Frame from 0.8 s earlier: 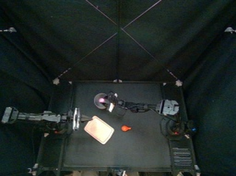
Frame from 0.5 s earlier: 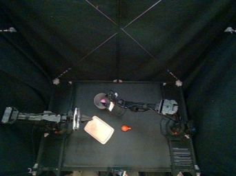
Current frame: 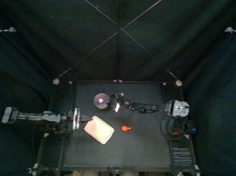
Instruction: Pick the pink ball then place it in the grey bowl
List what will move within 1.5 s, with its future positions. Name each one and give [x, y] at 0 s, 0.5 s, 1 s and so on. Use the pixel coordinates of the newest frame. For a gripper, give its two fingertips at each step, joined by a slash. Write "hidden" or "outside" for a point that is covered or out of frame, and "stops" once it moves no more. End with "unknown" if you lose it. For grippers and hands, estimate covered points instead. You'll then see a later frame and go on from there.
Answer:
right gripper: [108, 96]/[105, 104] [123, 108]/[122, 115] [131, 113]/[131, 120] [136, 114]/[136, 122]

